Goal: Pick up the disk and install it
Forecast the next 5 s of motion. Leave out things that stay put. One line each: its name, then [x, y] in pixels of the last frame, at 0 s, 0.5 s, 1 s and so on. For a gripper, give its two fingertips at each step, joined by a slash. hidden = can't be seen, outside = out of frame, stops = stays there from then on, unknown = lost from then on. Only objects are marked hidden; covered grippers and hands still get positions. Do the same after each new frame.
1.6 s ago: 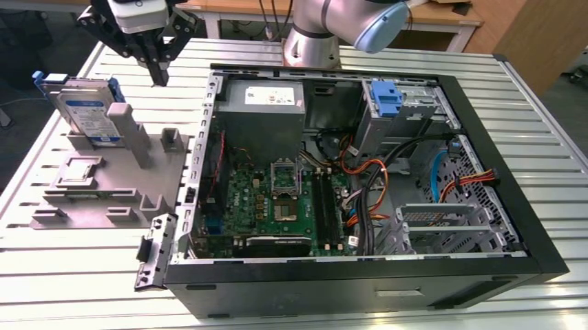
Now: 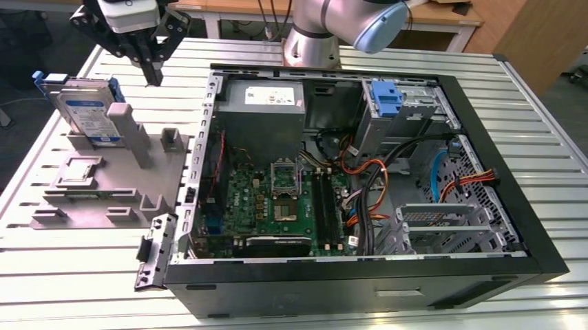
gripper: [160, 84]/[160, 84] [159, 84]/[159, 84] [159, 84]/[159, 84] [157, 84]/[157, 84] [152, 84]/[151, 84] [147, 83]/[147, 83] [144, 83]/[144, 83] [143, 83]/[143, 83] [142, 83]/[141, 83] stops

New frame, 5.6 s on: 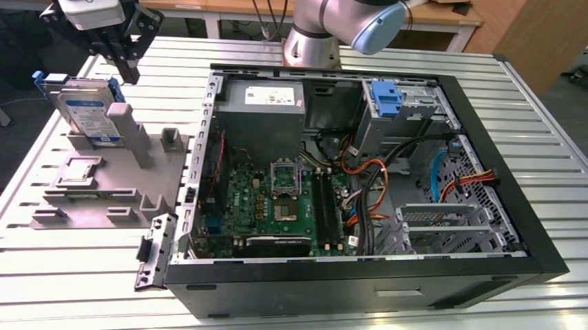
gripper: [137, 83]/[136, 83] [136, 83]/[136, 83] [133, 82]/[133, 82] [125, 79]/[125, 79] [114, 76]/[114, 76] [106, 76]/[106, 76] [101, 76]/[101, 76] [98, 76]/[98, 76] [97, 76]/[97, 76] stops

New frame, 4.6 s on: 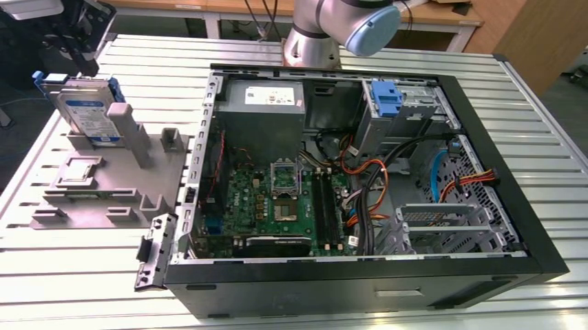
gripper: [95, 76]/[95, 76] [92, 76]/[92, 76] [90, 76]/[90, 76] [89, 76]/[89, 76] [89, 76]/[89, 76] [89, 76]/[89, 76] [86, 76]/[86, 76] [82, 71]/[81, 71] [76, 67]/[75, 67] [62, 66]/[62, 66] [50, 65]/[50, 65]

